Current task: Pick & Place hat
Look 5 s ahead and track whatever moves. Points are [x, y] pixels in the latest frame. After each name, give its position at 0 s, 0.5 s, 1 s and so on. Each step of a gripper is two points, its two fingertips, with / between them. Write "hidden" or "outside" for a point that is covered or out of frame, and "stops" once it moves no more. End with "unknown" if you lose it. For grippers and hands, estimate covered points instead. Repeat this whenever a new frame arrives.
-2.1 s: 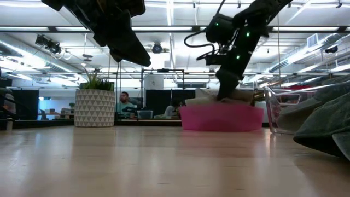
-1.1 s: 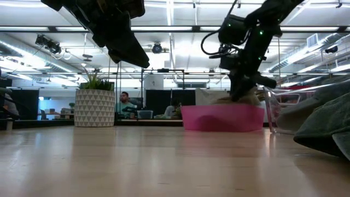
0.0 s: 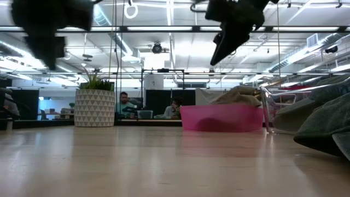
tan baseball cap: hidden hidden hidden hidden hidden [21, 112] [77, 93] [109, 87] [122, 87] [155, 82] [205, 53]
robot's left gripper: [55, 69]/[52, 61] outside outside outside outside outside [79, 59]/[79, 59] [120, 52]/[120, 52] [126, 56]/[125, 55] [128, 62]/[126, 59] [128, 62]/[129, 62]
robot's right gripper: [215, 62]/[212, 64] [209, 40]/[205, 44] [207, 35]/[202, 40] [203, 32]/[199, 36] [203, 31]/[198, 36] [194, 21]/[190, 26] [150, 8]/[145, 16] [132, 61]/[132, 62] [136, 68]/[136, 68] [150, 69]/[150, 69] [210, 29]/[210, 29]

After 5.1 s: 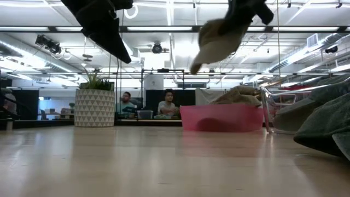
tan baseball cap: [220, 43] [228, 91] [231, 94] [233, 93] [234, 92] stops
dark green baseball cap: [330, 128] [330, 128] [330, 128] [330, 128] [330, 128] [330, 128] [330, 128] [325, 130] [295, 55] [295, 14] [303, 45]
robot's left gripper: [128, 62]/[129, 62] [129, 62]/[129, 62] [128, 62]/[129, 62] [128, 62]/[129, 62] [128, 62]/[129, 62] [128, 62]/[129, 62] [129, 61]/[128, 55] [143, 46]/[138, 39] stops
robot's right gripper: [219, 31]/[218, 31] [227, 79]/[227, 79] [230, 94]/[229, 94] [231, 91]/[228, 87] [227, 29]/[220, 34] outside outside outside outside outside [319, 37]/[319, 37]

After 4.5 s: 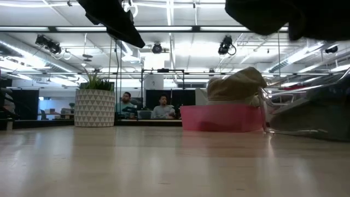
dark green baseball cap: [295, 14] [303, 45] [310, 77] [311, 86] [312, 81] stops
robot's left gripper: [143, 46]/[138, 39] [143, 47]/[138, 40] [143, 46]/[138, 40] [143, 46]/[138, 40] [142, 23]/[139, 12] outside [96, 1]/outside [94, 26]/[90, 19] [94, 28]/[91, 23] [99, 49]/[95, 44] [98, 58]/[94, 53]
robot's right gripper: outside [319, 37]/[319, 37] [343, 61]/[343, 61] [334, 93]/[331, 92] [322, 22]/[314, 28] outside outside [297, 3]/[292, 7] [290, 16]/[287, 19] [283, 33]/[279, 36] [280, 41]/[277, 43]

